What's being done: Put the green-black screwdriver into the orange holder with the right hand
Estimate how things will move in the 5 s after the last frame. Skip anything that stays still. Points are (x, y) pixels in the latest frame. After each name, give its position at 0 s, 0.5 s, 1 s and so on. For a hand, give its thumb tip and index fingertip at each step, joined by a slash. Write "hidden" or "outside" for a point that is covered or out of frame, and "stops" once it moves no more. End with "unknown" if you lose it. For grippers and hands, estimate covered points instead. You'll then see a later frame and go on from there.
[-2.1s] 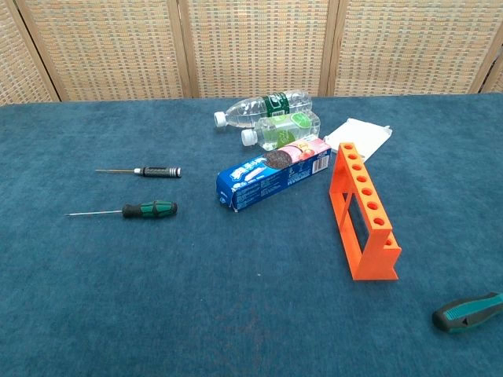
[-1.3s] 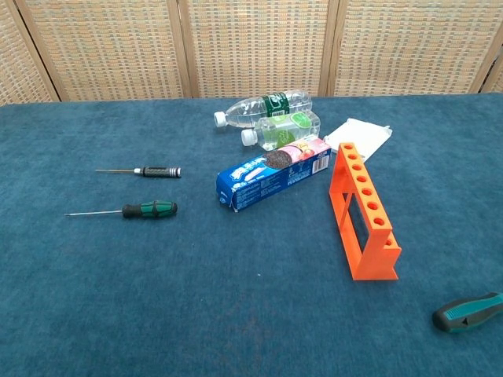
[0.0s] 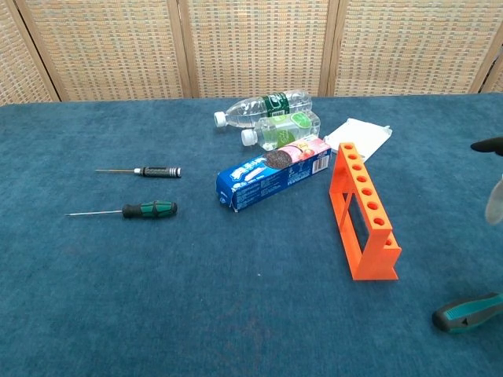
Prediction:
large green-black screwdriver: (476, 311) (476, 311) (476, 311) (476, 311) (476, 311) (476, 311) (477, 312) (477, 304) (480, 267) (492, 198) (497, 135)
five-fingered robot hand: (501, 267)/(492, 221) (477, 285)/(449, 238) (469, 306)/(442, 260) (474, 325)/(447, 280) (471, 332)/(446, 289) (467, 337)/(443, 294) (463, 338)/(446, 298) (460, 326)/(449, 290) (466, 285)/(459, 250) (489, 208)/(486, 177) (501, 148)/(501, 123)

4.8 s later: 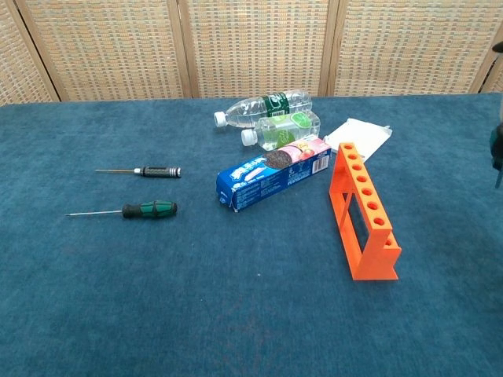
large green-black screwdriver: (500, 148) (494, 116) (475, 112) (455, 72) (424, 57) (402, 74) (389, 79) (380, 81) (379, 81) (380, 84) (383, 78)
five-fingered robot hand: (501, 148)/(501, 123) outside (494, 78)/(501, 60) (471, 32)/(487, 11) (440, 8)/(454, 0) (413, 29)/(427, 4) (397, 38)/(412, 14) (386, 43)/(400, 19) (384, 43)/(399, 19) (386, 47)/(400, 24) (389, 40)/(404, 17)

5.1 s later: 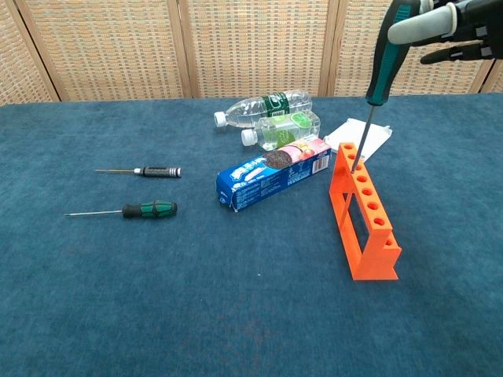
large green-black screwdriver: (384, 74) (397, 77) (395, 81) (392, 82) (389, 81) (388, 82) (388, 85) (384, 93) (377, 107) (371, 135) (363, 162)
orange holder rack: (365, 214) (365, 214) (365, 215) (365, 215) (365, 215) (365, 215) (365, 215) (365, 215) (362, 216) (364, 220) (363, 226)
five-fingered robot hand: (391, 35)/(406, 12) (403, 40)/(417, 16) (400, 44)/(414, 23) (396, 43)/(410, 21) (394, 42)/(408, 19) (392, 43)/(407, 21) (392, 47)/(406, 25) (388, 57)/(401, 35) (382, 72)/(394, 51) (375, 102)/(384, 81) (366, 131)/(372, 111)

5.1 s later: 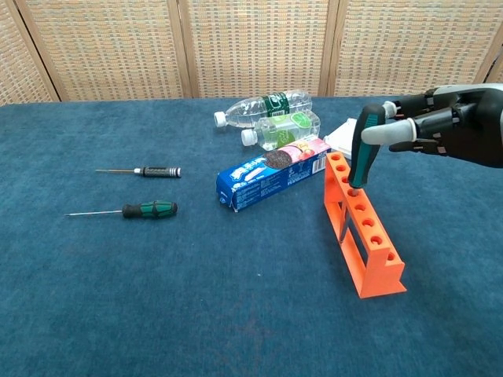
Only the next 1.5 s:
large green-black screwdriver: (361, 167) (368, 177) (371, 180) (371, 181)
five-fingered robot hand: (364, 136)/(369, 116) (363, 146)/(368, 126) (382, 128)/(372, 105) outside

